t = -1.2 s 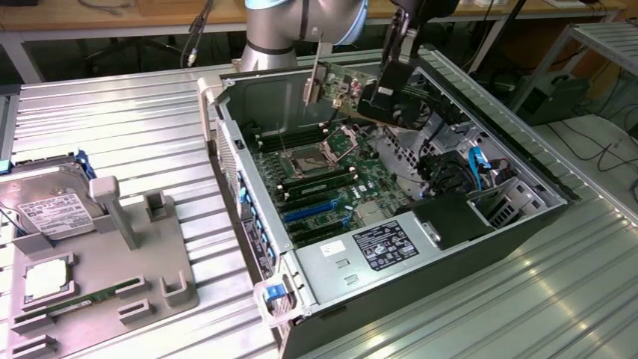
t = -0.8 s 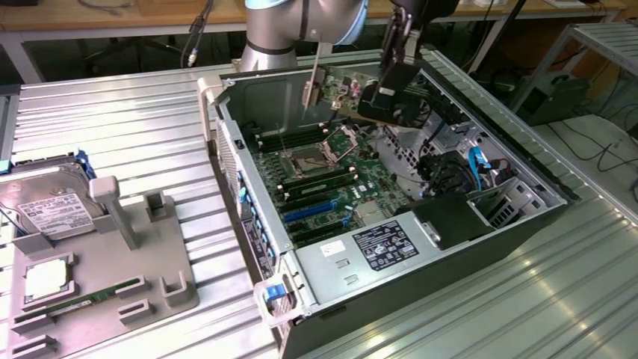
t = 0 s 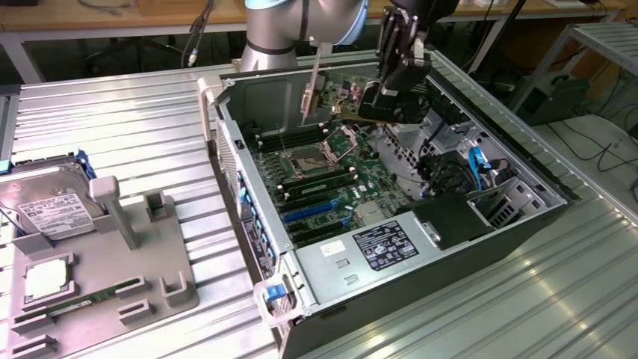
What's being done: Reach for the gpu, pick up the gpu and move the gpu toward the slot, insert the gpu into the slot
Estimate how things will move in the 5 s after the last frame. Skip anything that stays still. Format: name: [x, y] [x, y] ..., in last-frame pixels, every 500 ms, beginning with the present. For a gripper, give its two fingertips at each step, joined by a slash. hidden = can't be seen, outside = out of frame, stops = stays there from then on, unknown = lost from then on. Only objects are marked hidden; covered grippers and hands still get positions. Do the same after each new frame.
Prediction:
graphics card: [365, 99] [364, 100] [364, 101] [363, 103] [362, 105] [360, 110] [356, 116] [350, 122] [344, 128] [339, 135] [335, 140]
gripper: [379, 94]/[381, 103] [378, 95]/[381, 103] [378, 95]/[382, 104] [377, 96]/[382, 105] [374, 97]/[380, 105] [371, 102]/[377, 111] [367, 107]/[373, 115] [357, 113]/[363, 122] [357, 116]/[362, 125] [350, 123]/[355, 131] [347, 128]/[352, 137]

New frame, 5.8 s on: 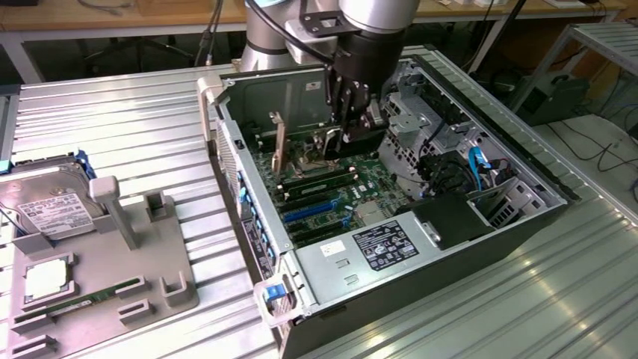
graphics card: [330, 148] [329, 153] [326, 159] [324, 166] [322, 171] [321, 176] [319, 182] [317, 187] [317, 191] stops
gripper: [338, 137]/[343, 146] [338, 144]/[343, 153] [336, 149]/[341, 159] [332, 154]/[337, 163] [330, 163]/[334, 172] [328, 169]/[332, 178] [326, 174]/[330, 183] [326, 180]/[331, 189] stops

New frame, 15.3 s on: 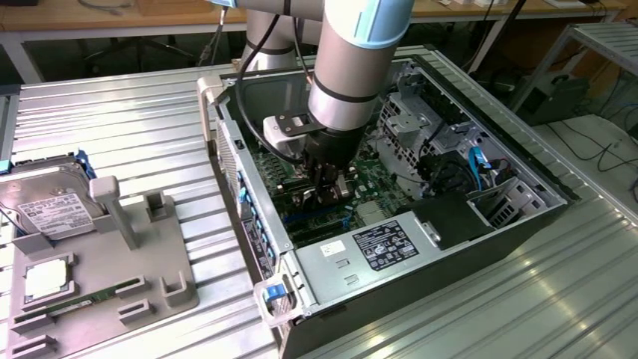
gripper: [312, 193]/[317, 201] [312, 193]/[317, 201] [312, 194]/[316, 202] [312, 194]/[316, 202] [312, 194]/[316, 203] [311, 196]/[315, 205] [311, 196]/[315, 205] [310, 194]/[316, 206] [313, 183]/[320, 195] [315, 176]/[322, 189] [316, 175]/[322, 187]

